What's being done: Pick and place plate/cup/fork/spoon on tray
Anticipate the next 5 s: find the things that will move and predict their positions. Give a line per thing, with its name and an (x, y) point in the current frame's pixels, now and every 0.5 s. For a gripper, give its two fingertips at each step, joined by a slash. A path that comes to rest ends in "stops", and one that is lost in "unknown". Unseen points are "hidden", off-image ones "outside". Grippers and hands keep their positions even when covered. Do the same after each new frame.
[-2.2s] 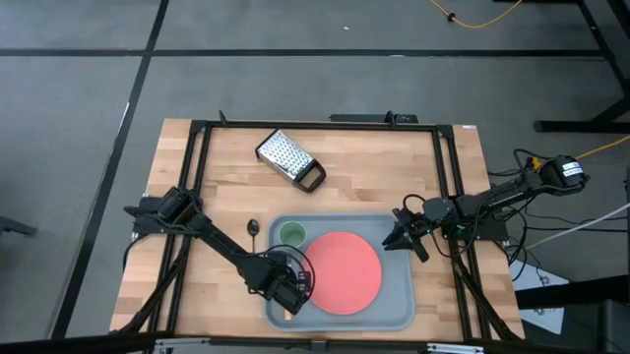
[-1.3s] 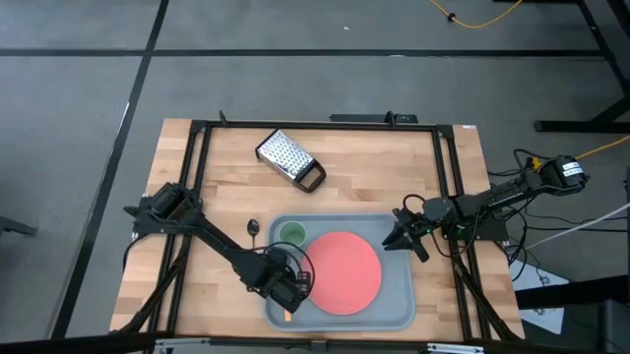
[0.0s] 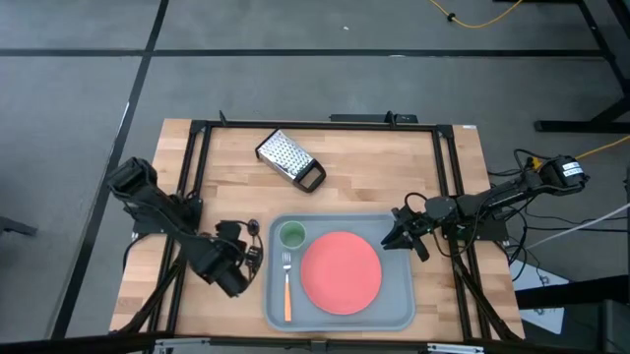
dark metal spoon: (253, 246) (253, 246) (253, 246) (253, 246) (253, 246) (253, 246) (253, 246) hidden (269, 228) (348, 231) (347, 246)
robot's left gripper: (238, 241)/(242, 242) (248, 242)/(252, 243) (250, 240)/(254, 241) (251, 237)/(255, 238) (253, 243)/(257, 243) (251, 248)/(255, 249) (251, 251)/(251, 251) (232, 249)/(232, 249) (267, 232)/(267, 232) (350, 237)/(350, 237) (372, 267)/(372, 267)
robot's right gripper: (384, 248)/(381, 244) (384, 248)/(381, 244) (384, 248)/(381, 244) (384, 248)/(381, 244) (384, 249)/(382, 245) (384, 249)/(382, 245) (384, 249)/(382, 245) (385, 250)/(383, 246) (389, 256)/(387, 253) (424, 275)/(418, 273) (469, 278)/(461, 278)

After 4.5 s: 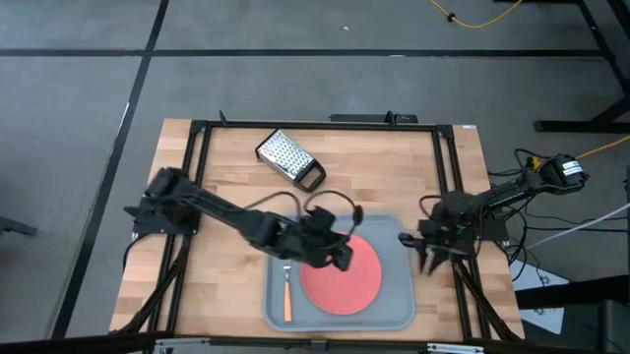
dark metal spoon: (348, 231) (347, 246) (346, 261) (345, 269) hidden hidden (348, 271) stops
robot's left gripper: (350, 237)/(350, 237) (372, 267)/(372, 267) (362, 275)/(362, 275) (345, 276)/(345, 276) (344, 279)/(346, 279) (355, 279)/(356, 280) (326, 261)/(325, 264) (269, 218)/(269, 220) (254, 219)/(254, 220) (255, 213)/(255, 215) (255, 213)/(255, 215)
robot's right gripper: (424, 275)/(418, 273) (469, 278)/(461, 278) (470, 278)/(462, 278) (470, 278)/(462, 278) (470, 278)/(462, 278) (469, 278)/(461, 278) (457, 274)/(449, 273) (447, 270)/(439, 268) (415, 252)/(409, 248) (378, 232)/(375, 227) (359, 224)/(356, 219)

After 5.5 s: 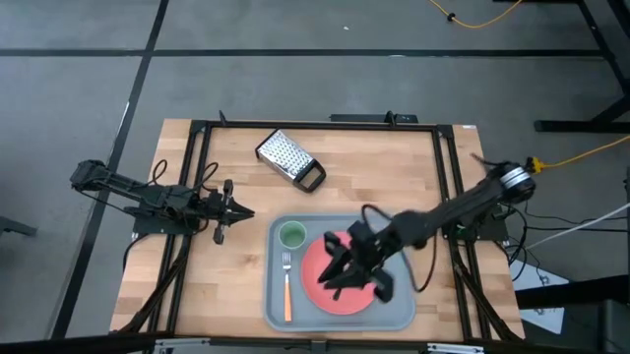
dark metal spoon: (348, 271) (348, 271) (348, 271) hidden (348, 271) (348, 271) (348, 271) (348, 271) (345, 272) (343, 275) (365, 278)
robot's right gripper: (327, 283)/(321, 278) (276, 277)/(274, 274) (287, 271)/(292, 269) (313, 279)/(318, 280) (339, 272)/(344, 274) (345, 269)/(351, 271) (348, 272)/(353, 275) (345, 272)/(350, 274) (345, 274)/(346, 274) (341, 272)/(341, 272) (360, 276)/(360, 276)

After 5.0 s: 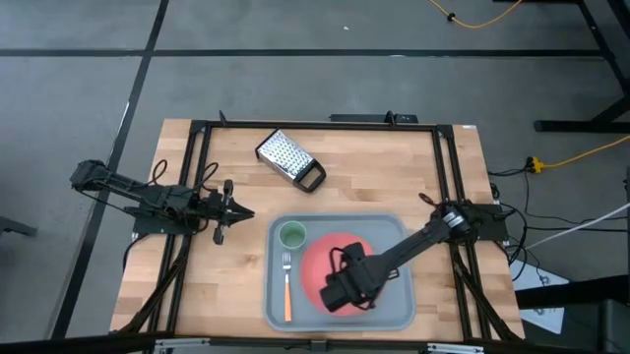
dark metal spoon: (365, 278) (377, 276) (388, 273) stops
robot's right gripper: (360, 276)/(360, 276) (398, 270)/(398, 270) (397, 272)/(397, 272) (390, 270)/(392, 270) (390, 271)/(393, 271) (385, 275)/(389, 275) (357, 257)/(358, 253) (340, 269)/(339, 266) (367, 240)/(366, 237) (382, 220)/(382, 217) (391, 213)/(390, 210)

